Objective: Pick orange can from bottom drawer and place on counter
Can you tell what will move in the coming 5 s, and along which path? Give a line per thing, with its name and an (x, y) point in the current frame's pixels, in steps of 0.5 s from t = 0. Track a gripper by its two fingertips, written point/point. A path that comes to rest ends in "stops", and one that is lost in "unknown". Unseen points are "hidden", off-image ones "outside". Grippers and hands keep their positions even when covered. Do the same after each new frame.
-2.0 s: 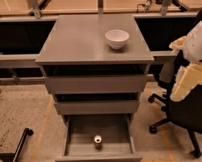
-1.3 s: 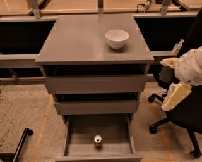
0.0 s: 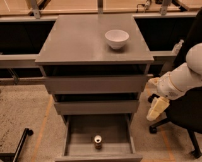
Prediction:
robot gripper with yellow fingers: (149, 81)/(149, 119) (144, 87)/(144, 121) (141, 91)/(141, 124) (137, 96)/(136, 128) (132, 102)/(129, 132) (130, 103)/(128, 132) (127, 105)/(124, 133) (124, 109)/(121, 135) (123, 110)/(120, 136) (120, 113)/(118, 139) (115, 116)/(114, 141)

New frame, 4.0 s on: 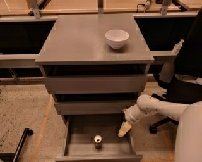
robot gripper with yellow fingers: (123, 110)/(120, 136) (120, 113)/(118, 139) (115, 116)/(114, 141) (110, 118)/(110, 142) (110, 118)/(110, 142) (106, 120)/(106, 145) (103, 124)/(103, 147) (101, 127)/(100, 149) (98, 128)/(97, 150) (95, 131)/(95, 148) (92, 134)/(93, 146)

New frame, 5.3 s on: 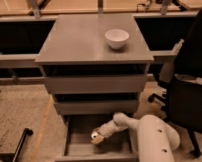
orange can: (96, 138) (98, 133) (101, 128) (105, 119) (111, 104) (113, 92) (112, 92) (117, 93) (122, 95) (117, 82) (112, 70)
robot gripper with yellow fingers: (92, 132)/(92, 142) (94, 127)/(94, 137) (96, 122)/(96, 133) (99, 114)/(100, 125) (104, 98)/(106, 109) (106, 86)/(107, 97) (105, 86)/(107, 97) (110, 87)/(111, 98) (114, 88)/(116, 99) (110, 74)/(112, 86) (105, 61)/(108, 74)

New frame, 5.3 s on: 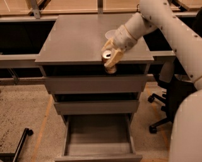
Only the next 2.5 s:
orange can: (109, 62) (99, 47) (93, 41) (91, 39) (91, 39) (93, 39)
robot gripper with yellow fingers: (102, 52)/(105, 65) (90, 37)/(94, 52) (85, 31)/(89, 45) (83, 30)/(86, 43) (85, 29)/(86, 42) (87, 30)/(87, 41)

